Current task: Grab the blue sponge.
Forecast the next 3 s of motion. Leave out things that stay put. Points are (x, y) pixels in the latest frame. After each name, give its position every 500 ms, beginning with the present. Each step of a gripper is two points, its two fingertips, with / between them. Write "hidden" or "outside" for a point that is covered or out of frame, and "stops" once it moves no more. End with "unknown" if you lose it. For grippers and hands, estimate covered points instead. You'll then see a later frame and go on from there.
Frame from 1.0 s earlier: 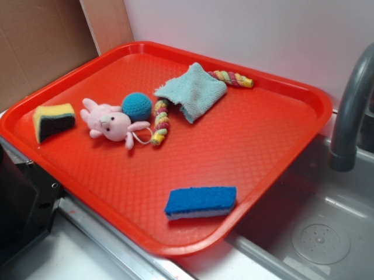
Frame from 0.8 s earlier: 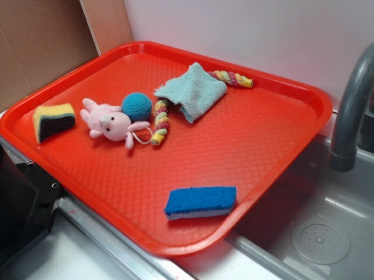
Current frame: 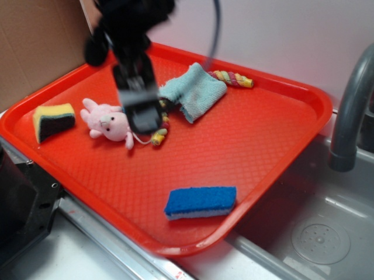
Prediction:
blue sponge: (200, 202) (200, 202) (200, 202) (201, 202) (191, 189) (135, 127) (57, 43)
robot's right gripper: (151, 87)/(159, 129) (173, 109)/(175, 156) (191, 145)/(192, 196) (200, 188)/(200, 235) (192, 197)/(190, 231) (141, 108)/(149, 135) (50, 57)/(77, 73)

